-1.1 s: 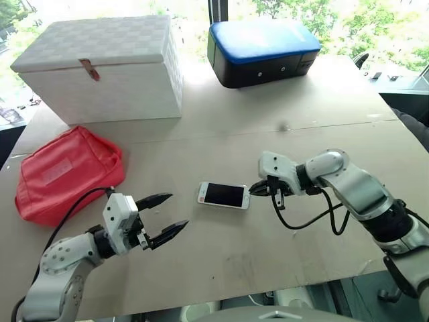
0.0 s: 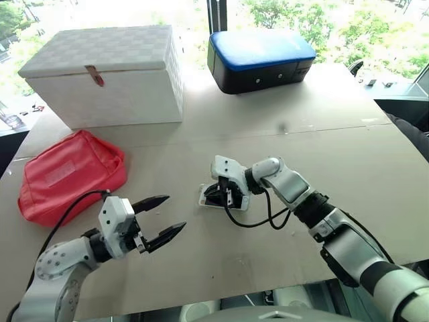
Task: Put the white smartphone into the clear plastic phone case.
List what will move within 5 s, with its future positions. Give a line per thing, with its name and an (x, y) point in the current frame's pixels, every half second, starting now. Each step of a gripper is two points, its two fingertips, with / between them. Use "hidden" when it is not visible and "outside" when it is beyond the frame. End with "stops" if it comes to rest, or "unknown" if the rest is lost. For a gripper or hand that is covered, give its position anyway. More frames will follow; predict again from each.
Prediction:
left gripper: (170, 197)/(186, 222) (175, 195)/(187, 214) (192, 197)/(192, 199) (193, 199)/(193, 201) (191, 199)/(191, 201) (189, 199)/(190, 201) (188, 197)/(188, 199) (194, 196)/(194, 198) (197, 195)/(197, 197) (196, 194)/(196, 196) (203, 182)/(203, 185)
right gripper: (204, 193)/(206, 197) (227, 187)/(227, 190) (249, 187)/(250, 189) (255, 190)/(255, 192) (248, 185)/(248, 188) (241, 181)/(241, 184) (208, 188)/(210, 192) (233, 172)/(234, 174) (254, 186)/(255, 188) (245, 188)/(247, 191) (257, 179)/(258, 182)

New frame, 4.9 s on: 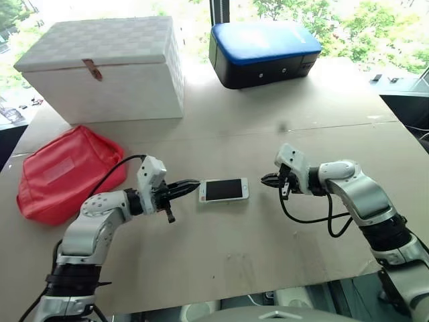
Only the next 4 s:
left gripper: (200, 181)/(200, 184) (214, 185)/(215, 188) (217, 193)/(217, 196) (216, 192)/(216, 195) (215, 191)/(215, 194) (216, 190)/(216, 193) (217, 186)/(217, 189) (218, 188)/(218, 192) (218, 191)/(218, 195)
right gripper: (261, 179)/(261, 182) (243, 178)/(243, 181) (240, 184)/(241, 187) (237, 190)/(238, 193) (235, 196)/(236, 199) (233, 197)/(234, 199) (237, 186)/(238, 189) (234, 188)/(235, 191) (231, 189)/(232, 193)

